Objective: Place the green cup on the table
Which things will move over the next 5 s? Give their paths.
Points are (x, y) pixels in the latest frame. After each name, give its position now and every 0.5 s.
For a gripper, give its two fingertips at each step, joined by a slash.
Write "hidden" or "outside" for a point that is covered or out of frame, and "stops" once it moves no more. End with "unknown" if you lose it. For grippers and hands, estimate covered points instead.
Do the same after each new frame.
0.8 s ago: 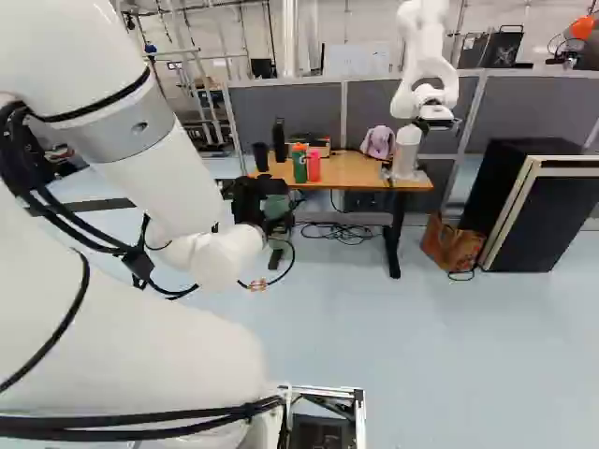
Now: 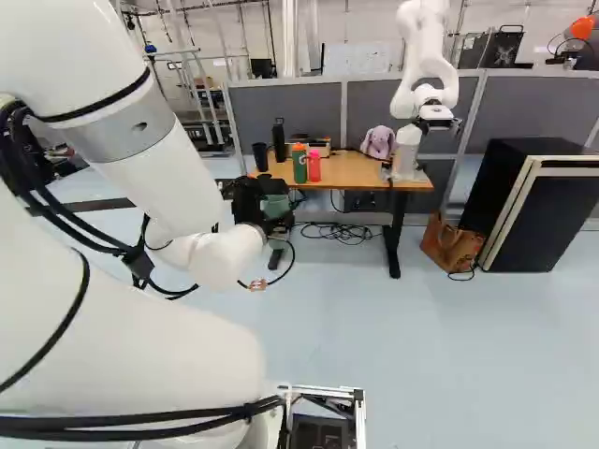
green cup: (276, 221) (276, 221) (276, 221) (276, 221) (276, 221) (272, 214) (274, 207) (280, 196) (288, 189) (294, 185) (299, 183)
black robot gripper: (292, 217)/(264, 212) (292, 217)/(264, 212) (292, 217)/(264, 212) (292, 217)/(264, 212) (292, 217)/(264, 212) (287, 210)/(260, 205) (289, 202)/(262, 197) (293, 192)/(268, 188) (299, 186)/(275, 182) (306, 181)/(282, 178) (310, 180)/(287, 176)

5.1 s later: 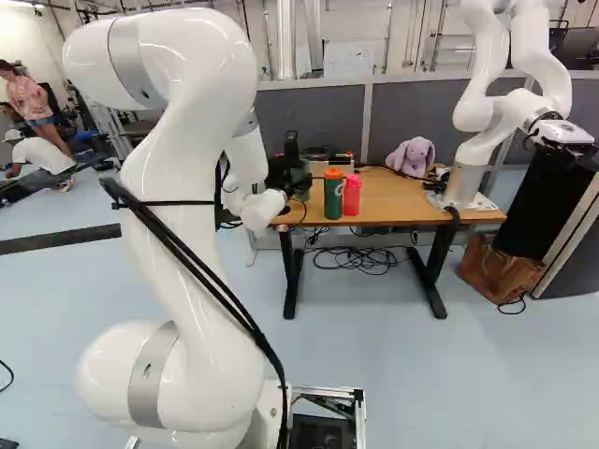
black robot gripper: (311, 180)/(288, 176) (312, 187)/(290, 183) (317, 189)/(283, 183) (317, 187)/(280, 181) (311, 186)/(273, 181) (307, 188)/(267, 183) (304, 192)/(264, 187) (302, 196)/(261, 190) (302, 201)/(258, 196) (302, 208)/(257, 202) (303, 215)/(255, 208)

